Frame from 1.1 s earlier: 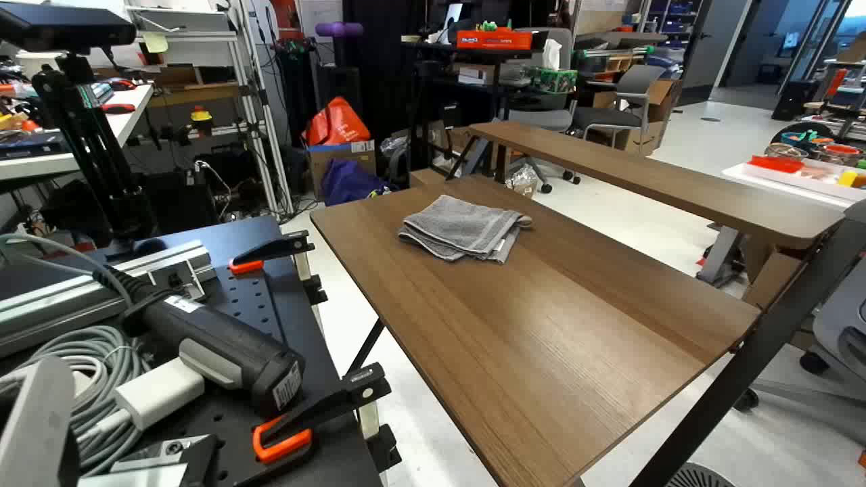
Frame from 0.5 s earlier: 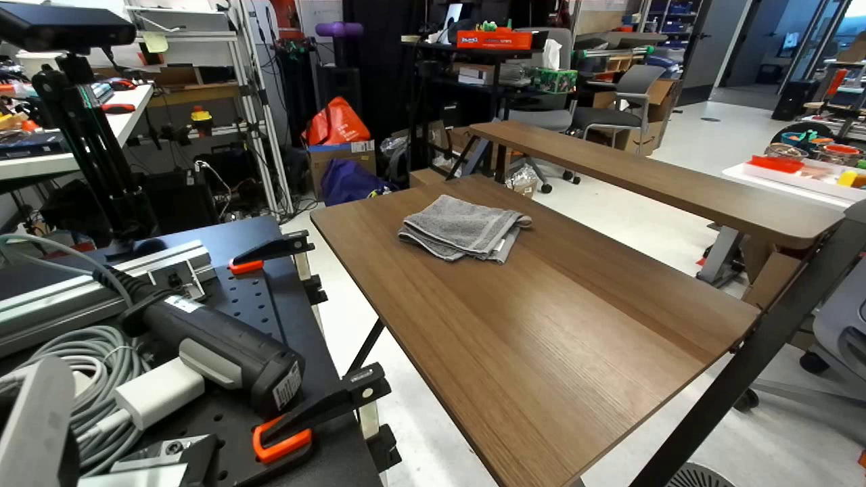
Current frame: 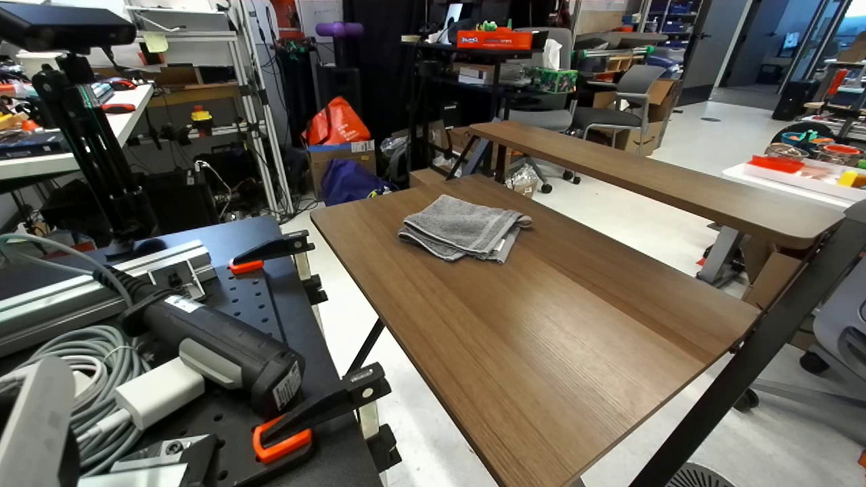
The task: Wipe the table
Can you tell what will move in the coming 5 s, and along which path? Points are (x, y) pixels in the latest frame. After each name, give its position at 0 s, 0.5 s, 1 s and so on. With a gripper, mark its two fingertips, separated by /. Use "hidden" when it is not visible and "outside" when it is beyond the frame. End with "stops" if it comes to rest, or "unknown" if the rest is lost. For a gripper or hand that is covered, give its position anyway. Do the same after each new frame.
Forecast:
gray folded towel: (464, 227) (464, 227) (464, 227) (464, 227) (464, 227) (469, 230) (479, 237) (503, 259) (550, 301) (589, 338) (586, 334)
gripper: outside outside (440, 104)/(441, 79) (445, 174)/(450, 149) (459, 206)/(464, 182) (465, 236)/(471, 213) (482, 254)/(488, 230) (506, 279)/(513, 254) (557, 329)/(565, 297) (590, 371)/(601, 332) (561, 322)/(569, 285)

